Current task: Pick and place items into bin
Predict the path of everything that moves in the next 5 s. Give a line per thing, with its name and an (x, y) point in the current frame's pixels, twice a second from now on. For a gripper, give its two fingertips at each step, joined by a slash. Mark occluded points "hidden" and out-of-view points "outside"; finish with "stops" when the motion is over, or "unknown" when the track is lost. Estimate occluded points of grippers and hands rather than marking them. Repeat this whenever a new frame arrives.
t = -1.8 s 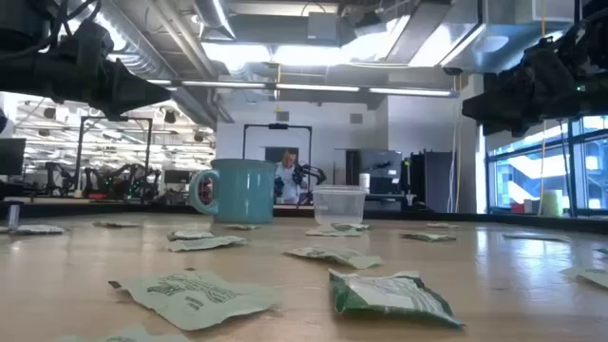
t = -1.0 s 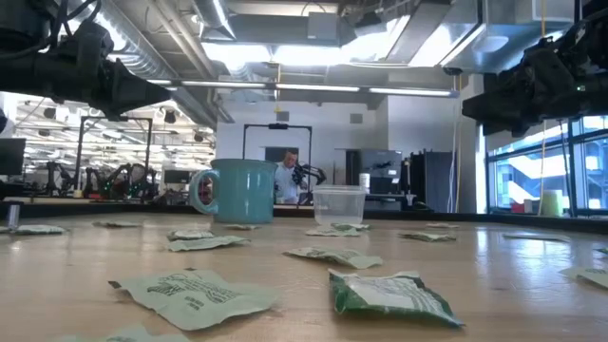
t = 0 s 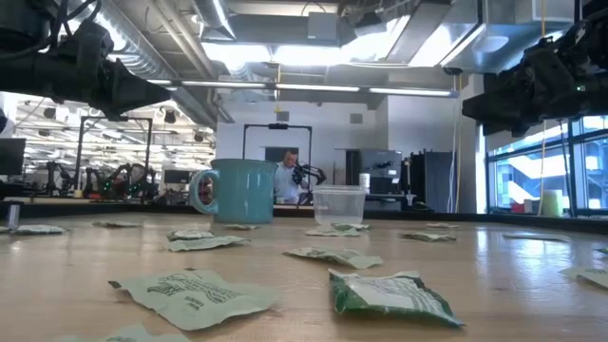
robot's right gripper: (463, 104)/(462, 111) (463, 104)/(462, 111) (463, 104)/(462, 111) (463, 104)/(462, 111) (463, 104)/(462, 111) (463, 104)/(462, 111) (463, 103)/(462, 110) (463, 104)/(462, 110) (463, 108)/(461, 115) (446, 145)/(448, 150) (427, 185)/(430, 187)

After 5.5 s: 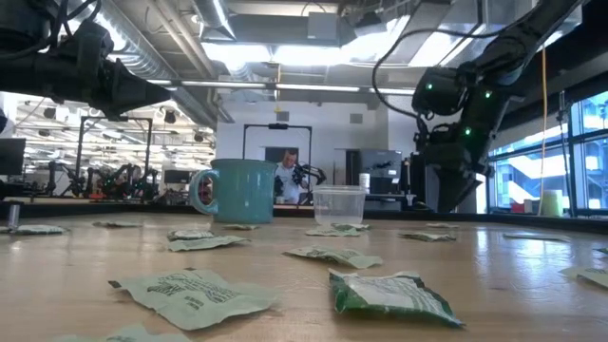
light green tea packet: (442, 225) (442, 225) (442, 225) (442, 225) (442, 225) (439, 224) (437, 223) (442, 221) (429, 203) (403, 175) (368, 150)
robot's right gripper: (439, 213)/(443, 213) (431, 216)/(440, 215) (431, 216)/(443, 216) (443, 220)/(455, 220) (444, 220)/(458, 218) (445, 233)/(458, 231) (450, 233)/(456, 232) (452, 221)/(454, 221) (450, 219)/(450, 219) (436, 203)/(436, 203) (364, 134)/(364, 134)

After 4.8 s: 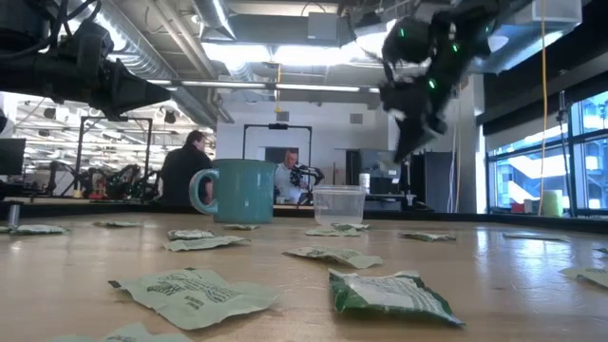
light green tea packet: (388, 158) (342, 144) (337, 183) (338, 196) (339, 203) (340, 210) stops
robot's right gripper: (393, 162)/(393, 162) (348, 150)/(348, 150) (346, 187)/(346, 187) (344, 187)/(346, 186) (369, 156)/(370, 156) (459, 162)/(460, 163) (413, 148)/(415, 151) (392, 135)/(400, 145) (374, 177)/(386, 183) (357, 216)/(371, 218) (364, 235)/(374, 235)

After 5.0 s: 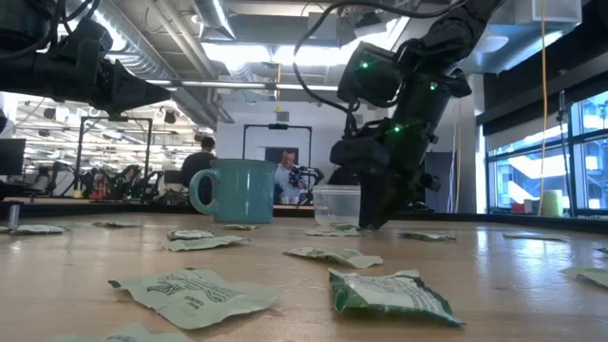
green and white packet: (350, 227) (354, 225) (361, 175) (347, 150) (337, 155) (335, 164) (337, 176) (339, 189) (340, 213) stops
robot's right gripper: (364, 235)/(374, 235) (373, 234)/(373, 234) (373, 177)/(373, 177) (359, 152)/(359, 152) (346, 160)/(346, 160) (346, 162)/(346, 162) (348, 180)/(348, 180) (348, 184)/(349, 184) (347, 175)/(351, 176) (378, 131)/(380, 135) (407, 137)/(409, 142)

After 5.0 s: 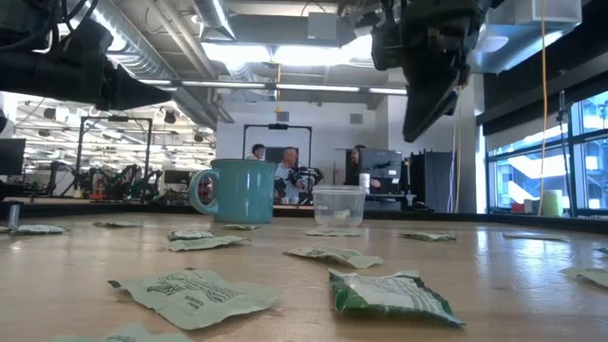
light green tea packet: (536, 237) (536, 237) (536, 237) (535, 235) (534, 231) (533, 228) (457, 190) (394, 171) (342, 163) (338, 197) (333, 210)
robot's right gripper: (407, 137)/(409, 142) (460, 156)/(461, 159) (516, 184)/(515, 182) (513, 227)/(516, 223) (520, 243)/(522, 240) (522, 242)/(523, 242) (448, 195)/(448, 195) (346, 107)/(346, 107) (333, 168)/(333, 168) (332, 191)/(332, 191) (329, 188)/(334, 188)

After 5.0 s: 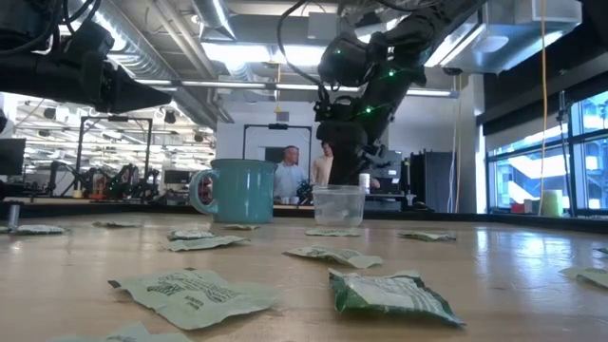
green and white packet: (427, 237) (427, 237) (427, 237) (427, 237) (426, 233) (397, 207) (331, 143) (332, 166) (333, 190) (333, 209) (333, 212)
robot's right gripper: (329, 188)/(334, 188) (366, 156)/(370, 158) (402, 193)/(405, 195) (416, 230)/(418, 229) (423, 238)/(424, 238) (403, 213)/(403, 213) (322, 131)/(322, 131) (324, 164)/(325, 164) (330, 195)/(330, 195) (329, 186)/(333, 185) (332, 163)/(332, 165)

